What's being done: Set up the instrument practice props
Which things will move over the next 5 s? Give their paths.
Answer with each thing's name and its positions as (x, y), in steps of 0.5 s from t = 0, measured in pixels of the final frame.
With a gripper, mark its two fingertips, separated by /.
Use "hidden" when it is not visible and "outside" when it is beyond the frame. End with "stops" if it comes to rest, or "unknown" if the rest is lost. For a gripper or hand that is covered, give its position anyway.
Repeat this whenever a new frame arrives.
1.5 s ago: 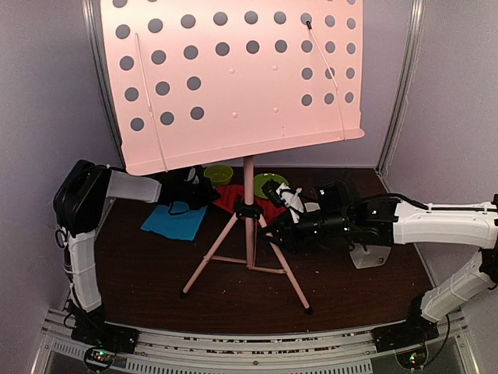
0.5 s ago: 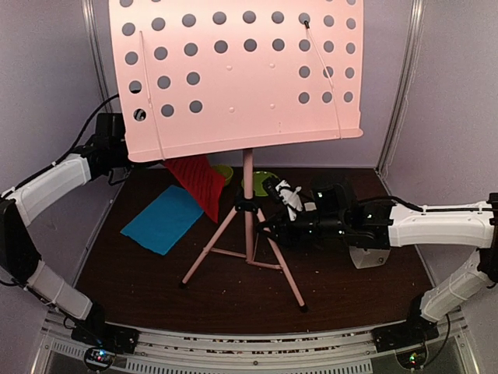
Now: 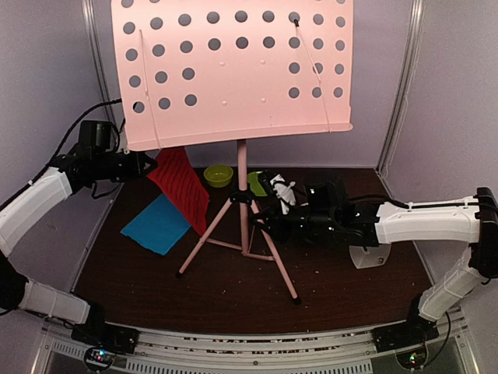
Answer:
pink music stand: (234, 122) (240, 118) (245, 114) (249, 112) stops
red sheet music: (181, 187) (170, 197) (160, 207) (154, 220) (153, 237) (160, 255) (197, 258) (221, 259) (231, 260) (241, 261) (243, 240)
left gripper: (158, 165)/(156, 163) (150, 174)/(148, 171) (141, 182)/(140, 180) (136, 193)/(135, 191) (137, 208)/(135, 206) (147, 222)/(145, 219) (180, 222)/(179, 219) (200, 223)/(198, 220) (208, 226)/(206, 223) (215, 228)/(212, 226) (202, 232)/(198, 203)
right gripper: (251, 221)/(252, 215) (256, 211)/(258, 206) (262, 201)/(265, 197) (260, 202)/(266, 192) (245, 218)/(260, 194) (234, 232)/(251, 199) (260, 235)/(277, 198) (268, 236)/(283, 203) (259, 238)/(269, 214) (251, 240)/(257, 226) (261, 221)/(263, 218)

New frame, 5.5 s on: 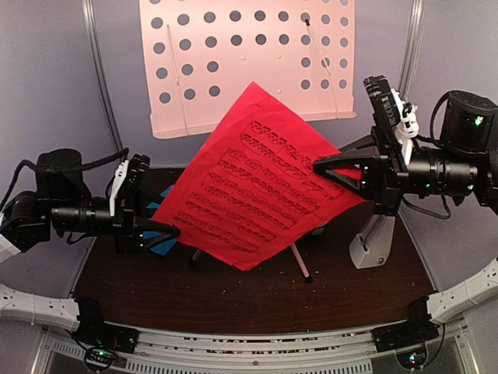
red sheet music: (257, 179) (244, 198) (240, 213) (245, 224) (248, 233) (246, 234) (232, 235) (226, 235) (233, 197) (243, 175) (254, 199)
left gripper: (180, 233)/(173, 206) (183, 217)/(180, 206) (190, 217)/(188, 213) (200, 231)/(197, 228) (206, 241)/(204, 238) (206, 239)/(203, 236) (204, 237)/(202, 234) (199, 234)/(197, 231) (180, 212)/(177, 209) (190, 175)/(187, 172) (205, 193)/(202, 190)
right gripper: (313, 166)/(316, 163) (308, 190)/(323, 164) (296, 206)/(316, 170) (278, 216)/(296, 180) (265, 223)/(280, 188) (265, 225)/(275, 193) (260, 222)/(264, 204) (262, 219)/(264, 210) (278, 185)/(281, 181) (274, 197)/(290, 162) (269, 186)/(275, 176)

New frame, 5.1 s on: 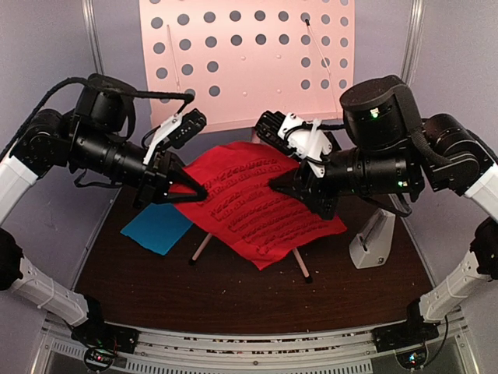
red sheet music: (255, 203) (262, 164) (304, 83) (296, 37) (270, 33) (264, 34) (270, 35) (246, 36) (229, 44) (219, 47) (208, 48)
left gripper: (207, 196)/(205, 192) (186, 167)/(181, 154) (191, 110)/(189, 105) (199, 82)/(198, 79) (193, 78)/(191, 75) (193, 76)/(191, 73) (197, 76)/(195, 74) stops
right gripper: (268, 184)/(272, 178) (288, 157)/(291, 154) (340, 73)/(343, 69) (342, 15)/(345, 12) (308, 12)/(310, 9) (296, 14)/(299, 11) (303, 16)/(305, 12) (278, 16)/(281, 13) (258, 28)/(261, 25) (245, 40)/(248, 37) (229, 46)/(231, 43)

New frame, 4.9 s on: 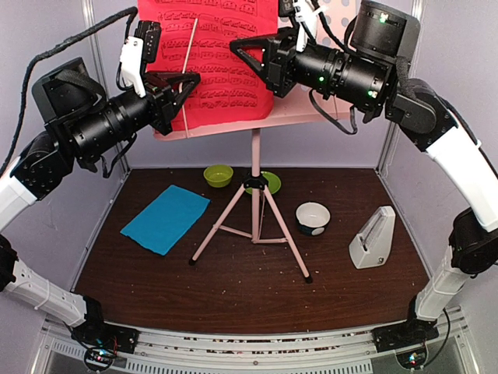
red sheet music: (209, 48) (206, 48) (204, 50) (206, 50) (197, 51) (197, 51) (197, 51) (197, 51) (199, 51) (214, 51) (213, 51)
left gripper: (200, 78)/(198, 75) (200, 78)/(198, 75) (205, 81)/(197, 75) (215, 91)/(189, 78) (178, 96)/(144, 82) (114, 112)/(85, 108) (124, 174)/(105, 167) (149, 244)/(131, 233) (154, 250)/(136, 239) (156, 244)/(143, 235) (160, 243)/(155, 233)
right gripper: (230, 46)/(232, 43) (225, 45)/(227, 42) (213, 50)/(243, 35) (214, 54)/(256, 32) (250, 39)/(293, 23) (284, 63)/(320, 50) (302, 98)/(331, 89) (317, 99)/(338, 111) (324, 70)/(338, 106) (333, 68)/(339, 106) (338, 109)/(347, 142)

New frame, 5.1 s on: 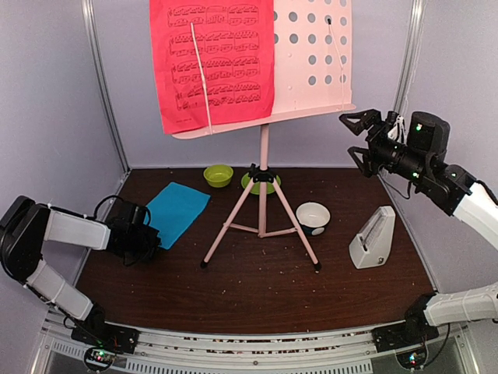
blue sheet music: (170, 215) (162, 219) (147, 222) (139, 234) (137, 237) (149, 236) (156, 235) (154, 234) (158, 217) (175, 201) (201, 216)
left gripper: (160, 242)/(158, 232) (148, 242)/(147, 234) (123, 232)/(121, 228) (117, 215)/(115, 212) (121, 207)/(119, 204) (130, 200)/(128, 198) (137, 194)/(136, 192) (140, 192)/(138, 182) (125, 192)/(128, 164) (105, 188)/(119, 151) (112, 186)/(131, 156)
right gripper: (339, 118)/(349, 150) (343, 140)/(356, 165) (325, 172)/(343, 179) (248, 200)/(273, 183) (178, 220)/(203, 194) (151, 226)/(172, 202) (136, 226)/(151, 210) (142, 220)/(148, 214) (158, 202)/(160, 199) (195, 184)/(197, 181) (232, 198)/(234, 195)

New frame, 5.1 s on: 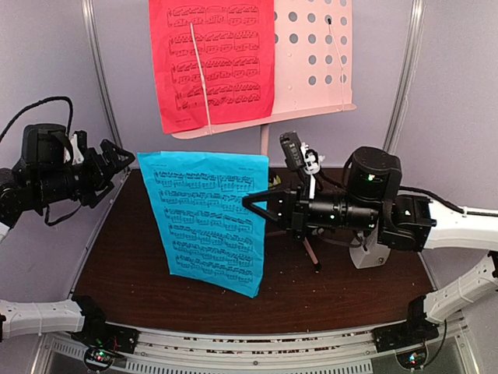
blue sheet music: (209, 220) (228, 224) (240, 225) (254, 220) (263, 216) (264, 173) (264, 117) (263, 62) (261, 34) (261, 23) (261, 23)
left gripper: (114, 185)/(135, 157) (132, 174)/(149, 154) (145, 171)/(158, 156) (156, 183)/(155, 178) (211, 235)/(200, 212) (222, 177)/(213, 161) (225, 103)/(220, 93) (229, 28)/(228, 24) (233, 7)/(231, 6) (236, 0)/(234, 0) (237, 0)/(236, 0)
right gripper: (242, 202)/(244, 199) (264, 206)/(267, 203) (279, 205)/(281, 203) (301, 196)/(304, 193) (310, 191)/(312, 188) (326, 157)/(331, 157) (344, 113)/(353, 116) (362, 70)/(375, 75) (342, 50)/(356, 53) (331, 42)/(341, 44) (328, 43)/(335, 44)

